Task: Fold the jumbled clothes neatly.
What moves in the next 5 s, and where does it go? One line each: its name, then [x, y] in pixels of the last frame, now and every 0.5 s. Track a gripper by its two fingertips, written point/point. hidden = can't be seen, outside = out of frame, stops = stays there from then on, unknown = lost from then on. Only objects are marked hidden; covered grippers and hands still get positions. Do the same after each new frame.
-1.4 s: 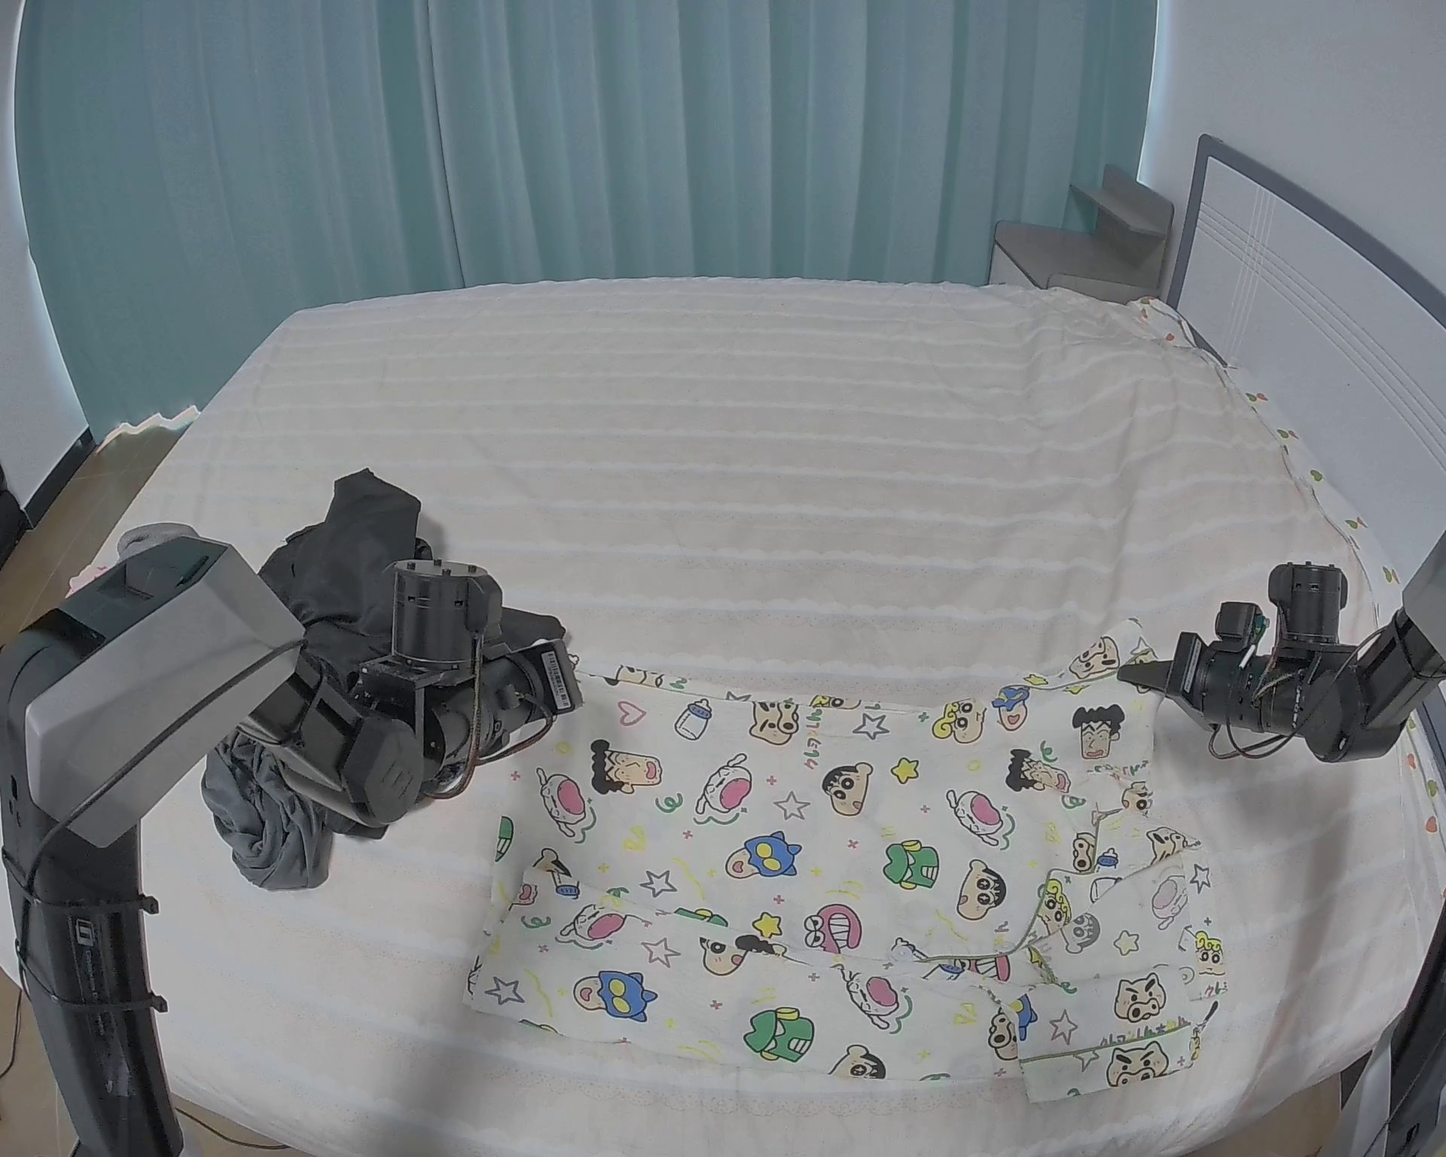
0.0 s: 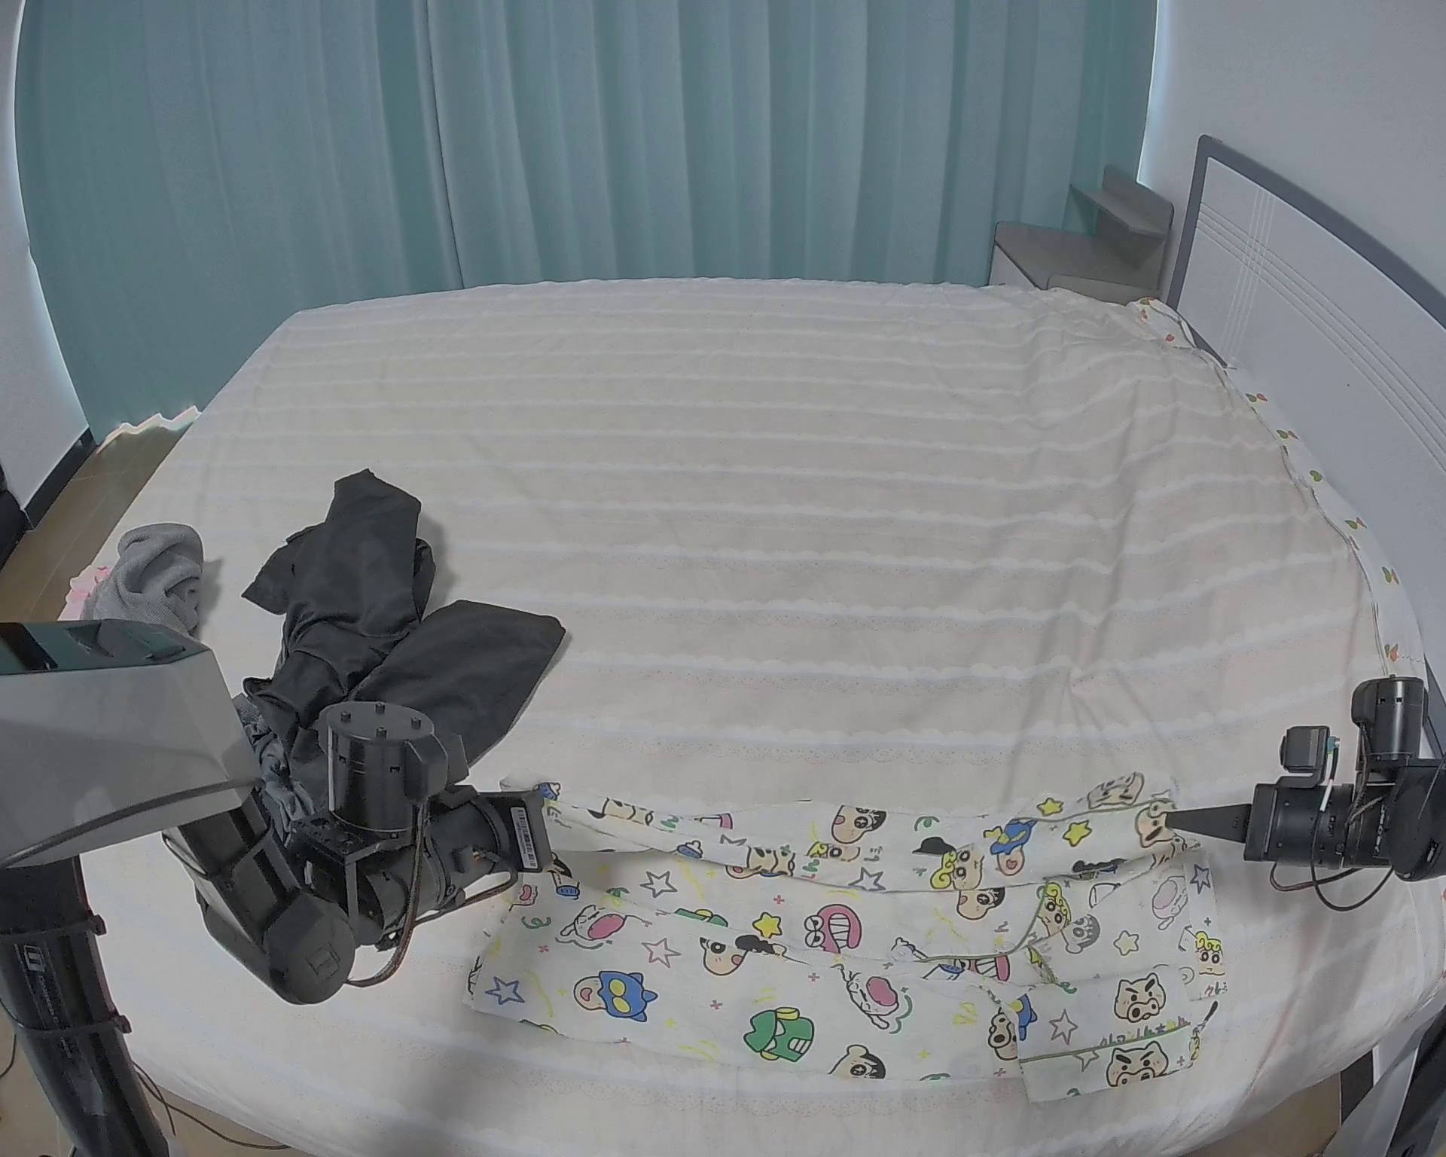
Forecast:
robot's left gripper: [529, 789]/[534, 789] [525, 823]/[530, 823] [526, 832]/[531, 832] [528, 832]/[533, 832] [527, 842]/[532, 842] [525, 849]/[530, 849] [519, 831]/[524, 832] [501, 831]/[505, 831] [504, 848]/[509, 848] [513, 859]/[518, 860] [489, 865]/[547, 871]
robot's right gripper: [1169, 809]/[1171, 809] [1178, 833]/[1180, 833] [1156, 857]/[1190, 866] [1143, 866]/[1179, 877] [1126, 877]/[1139, 879] [1135, 880]/[1137, 880] [1175, 866]/[1176, 866] [1192, 887]/[1193, 887] [1191, 928]/[1192, 928] [1182, 936]/[1183, 935] [1173, 941]/[1175, 941]

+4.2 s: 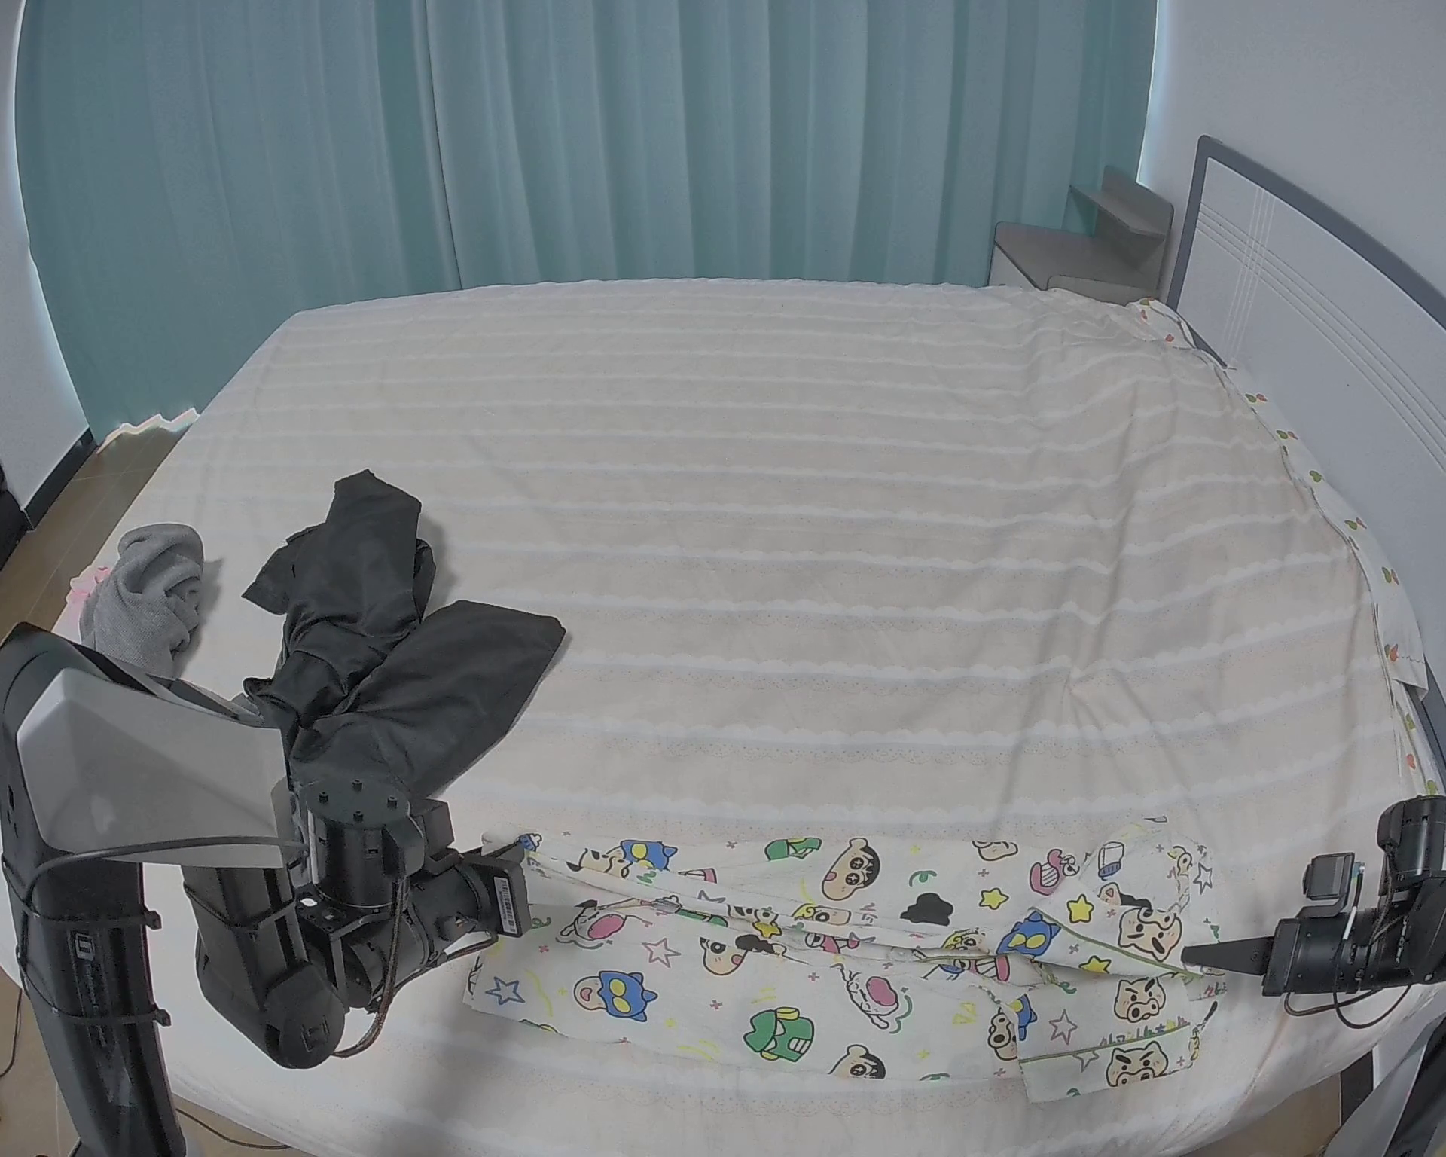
robot's left gripper: [509, 841]/[514, 842] [514, 866]/[519, 867] [466, 852]/[568, 864] [435, 845]/[535, 841] [419, 850]/[519, 845] [419, 855]/[519, 850] [420, 858]/[520, 853] [423, 860]/[524, 856] [438, 880]/[529, 855] [472, 919]/[550, 878] [472, 913]/[547, 870]
robot's right gripper: [1186, 945]/[1187, 945] [1176, 937]/[1178, 937] [1174, 938]/[1175, 938] [1179, 937]/[1181, 936] [1174, 970]/[1176, 970] [1170, 909]/[1172, 908] [1149, 840]/[1150, 839] [1127, 807]/[1168, 803] [1150, 769]/[1194, 773] [1087, 827]/[1134, 806] [1084, 872]/[1130, 854]

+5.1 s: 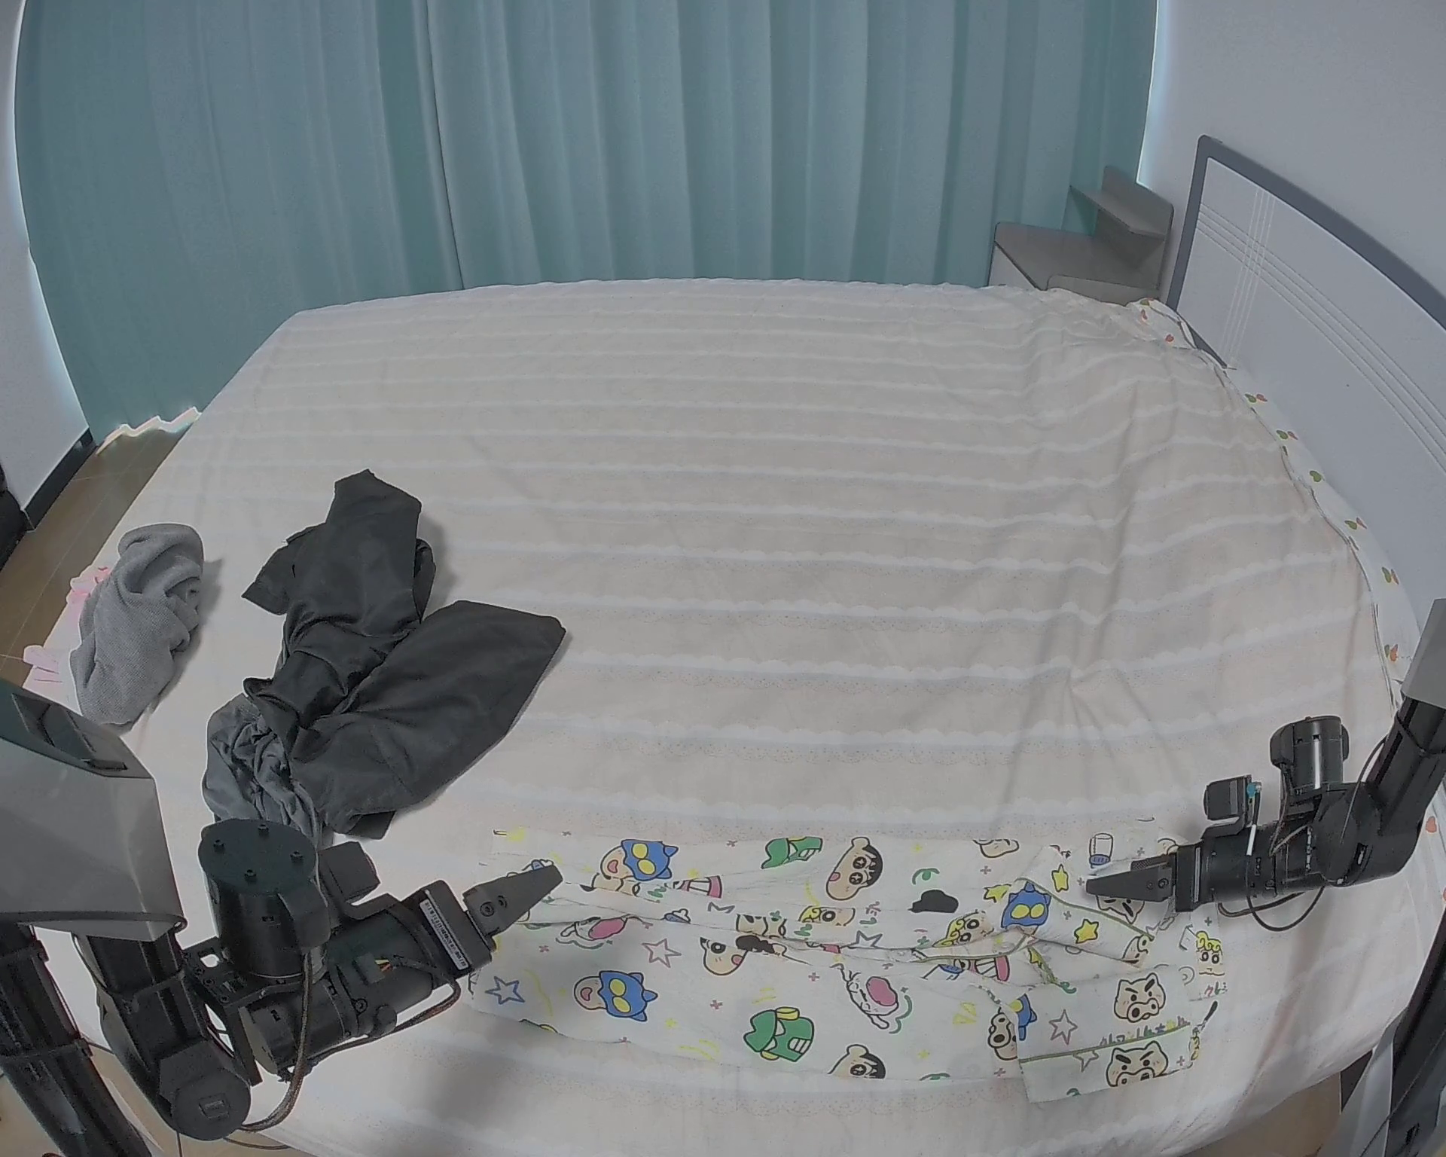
robot's left gripper: [472, 913]/[547, 869] [471, 913]/[546, 870] [469, 912]/[545, 868] [466, 909]/[542, 865] [467, 911]/[543, 866] [468, 913]/[544, 868] [469, 913]/[545, 869] [470, 913]/[546, 869] [471, 914]/[547, 870] [467, 912]/[545, 869] [442, 898]/[548, 900]
robot's right gripper: [1087, 877]/[1133, 859] [1083, 902]/[1120, 882] [1108, 895]/[1111, 894] [1106, 849]/[1108, 847] [1077, 795]/[1079, 794] [1048, 802]/[1051, 800] [1051, 802]/[1103, 780] [1055, 835]/[1103, 805] [1060, 895]/[1106, 877] [1084, 911]/[1122, 897] [1172, 897]/[1206, 889]

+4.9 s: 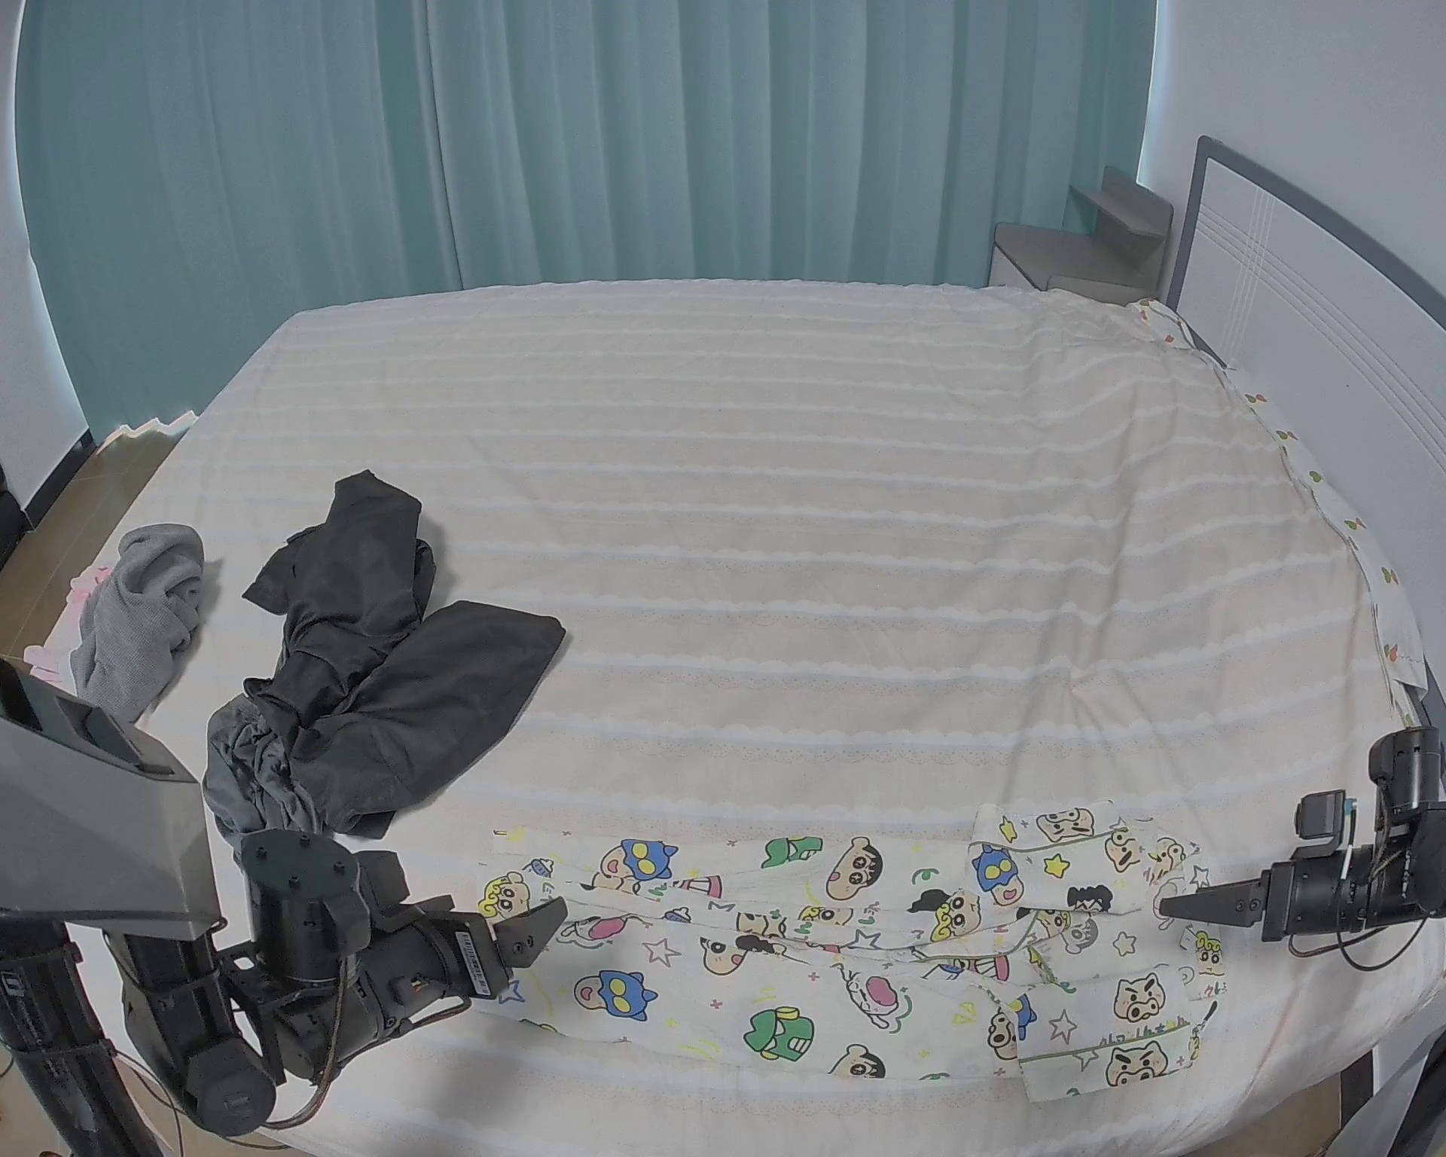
robot's left gripper: [448, 899]/[552, 898] [446, 912]/[552, 909] [464, 788]/[569, 779] [466, 821]/[558, 778] [480, 853]/[568, 803] [505, 856]/[549, 830] [522, 837]/[526, 835] [516, 805]/[520, 804] [505, 843]/[520, 844] [461, 891]/[554, 888] [484, 893]/[575, 889]
robot's right gripper: [1160, 899]/[1197, 888] [1185, 892]/[1213, 888] [1185, 899]/[1206, 899] [1183, 905]/[1204, 905] [1180, 911]/[1200, 910] [1175, 914]/[1197, 905] [1171, 923]/[1192, 917] stops

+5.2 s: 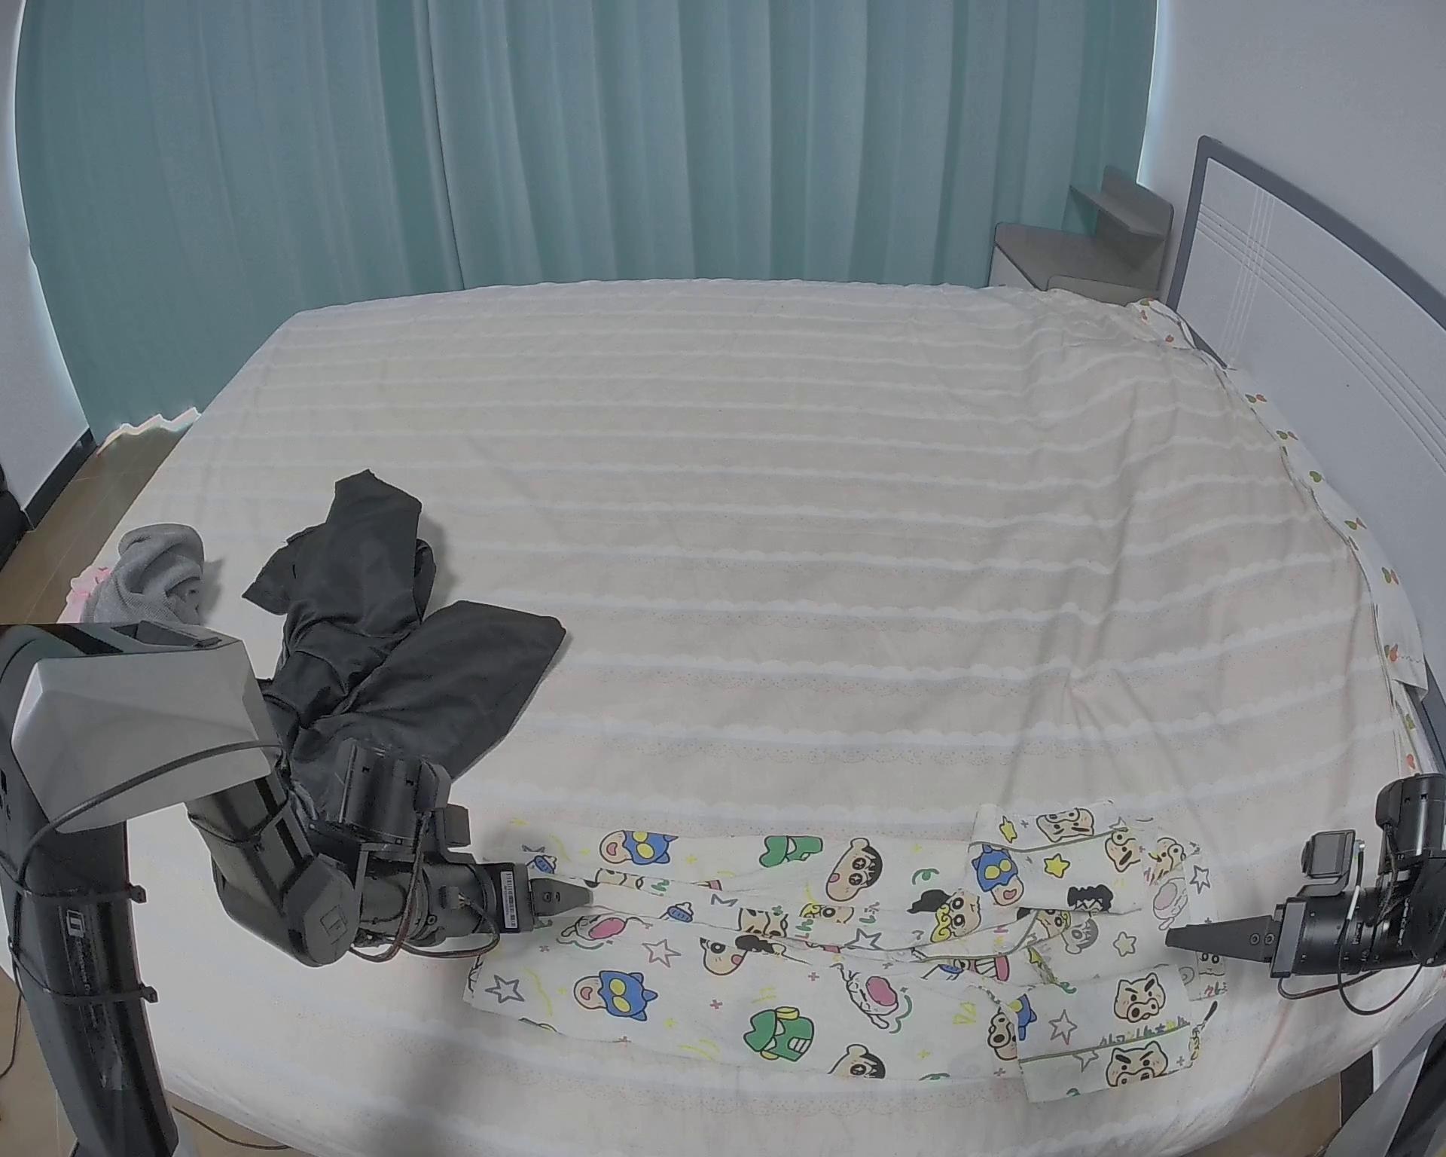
white cartoon-print shirt: [859, 947] [860, 949] [852, 951] [809, 951] [765, 951] [694, 945] [662, 940] [707, 933] [795, 927] [822, 915] [828, 909]
robot's left gripper: [492, 894]/[581, 890] [549, 903]/[567, 901] [542, 910]/[547, 909] [505, 903]/[511, 902] [425, 894]/[430, 892] [304, 852]/[307, 849] [281, 835]/[284, 831] [457, 791]/[463, 788] [780, 750]/[788, 749] [899, 744]/[908, 742] [917, 728]/[926, 726]

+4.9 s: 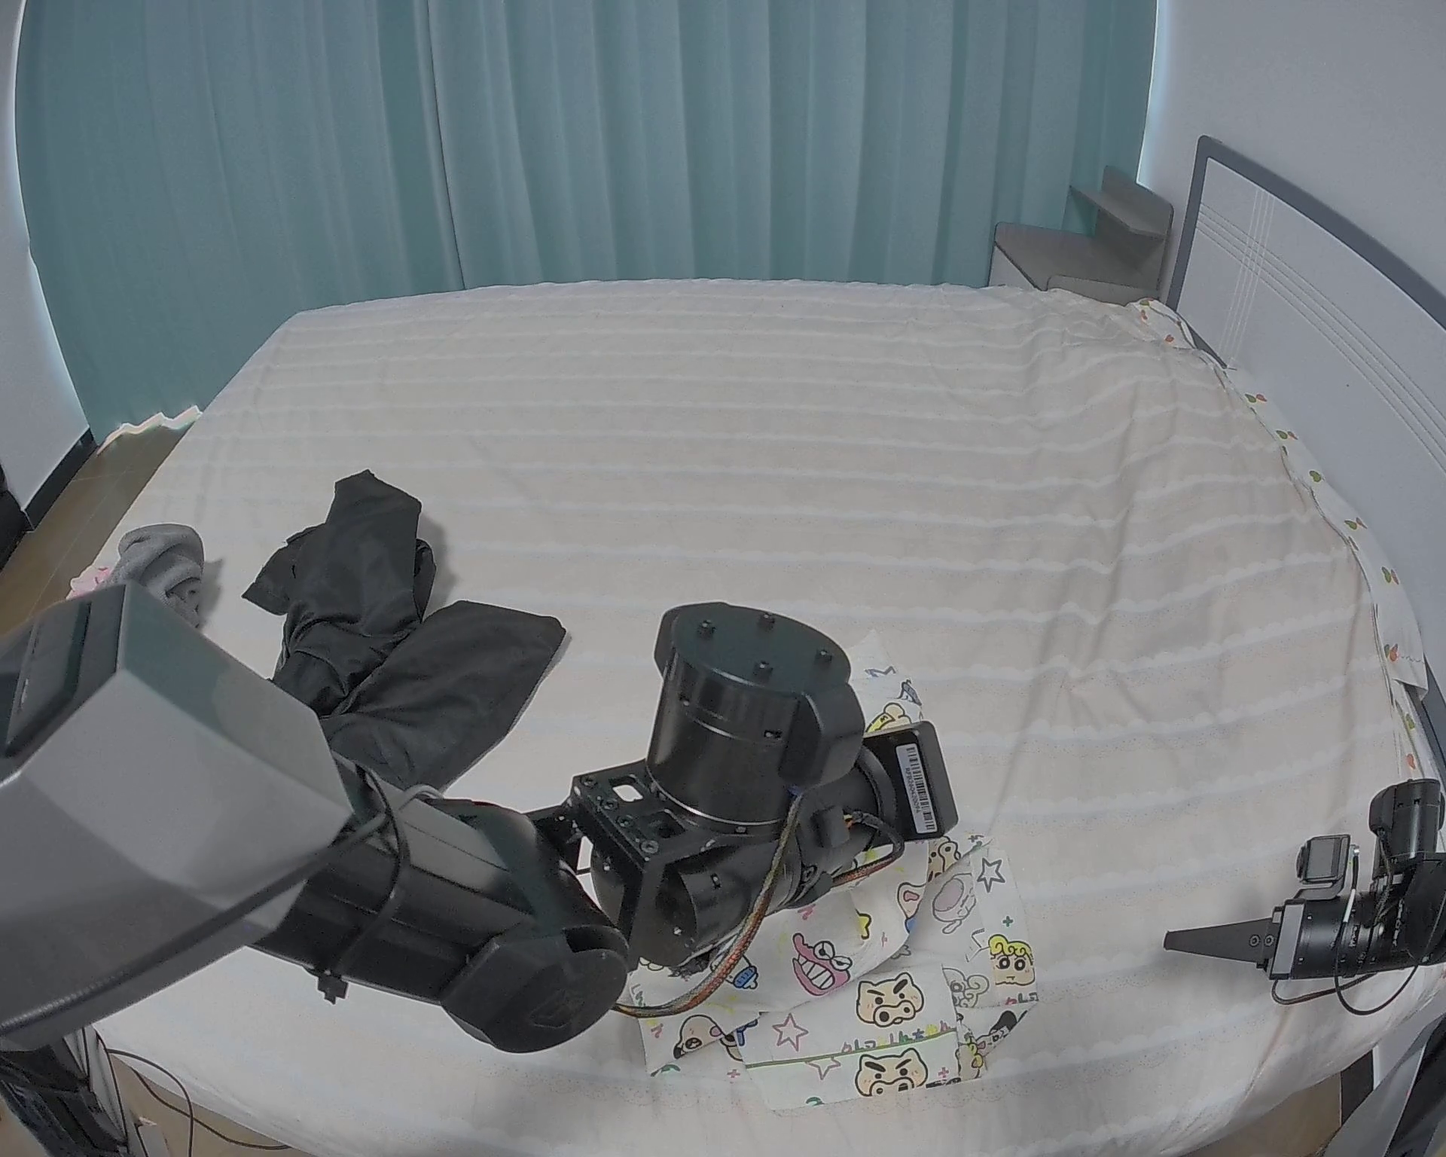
white cartoon-print shirt: [827, 911] [831, 904] [827, 918] [829, 949] stops
robot's left gripper: [915, 732]/[924, 730] [928, 707]/[937, 706] [874, 711]/[998, 696] [817, 709]/[966, 688] [516, 826]/[626, 784] [438, 868]/[520, 811] [433, 881]/[515, 824] [437, 885]/[519, 828] [420, 869]/[499, 809] stops
robot's right gripper: [1166, 935]/[1180, 931] [1166, 934]/[1180, 930] [1165, 935]/[1180, 931] [1164, 935]/[1178, 932] [1105, 898]/[1128, 915] [954, 848]/[1025, 900] [926, 882]/[1008, 927] [939, 893]/[978, 917] [972, 913]/[976, 915] [1014, 938]/[1019, 941] [1052, 960]/[1056, 961]

